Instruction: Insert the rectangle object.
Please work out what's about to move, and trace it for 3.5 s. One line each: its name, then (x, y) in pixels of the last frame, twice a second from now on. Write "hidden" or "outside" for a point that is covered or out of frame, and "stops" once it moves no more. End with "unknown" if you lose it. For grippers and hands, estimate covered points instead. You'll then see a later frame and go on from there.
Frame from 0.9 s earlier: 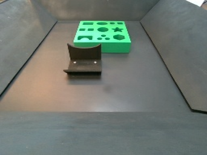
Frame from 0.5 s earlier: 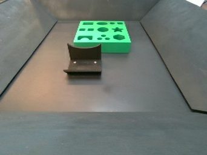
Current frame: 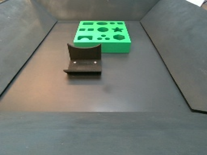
yellow rectangular peg: hidden hidden hidden (90, 6) (87, 7) (85, 9) (84, 10) (85, 11)

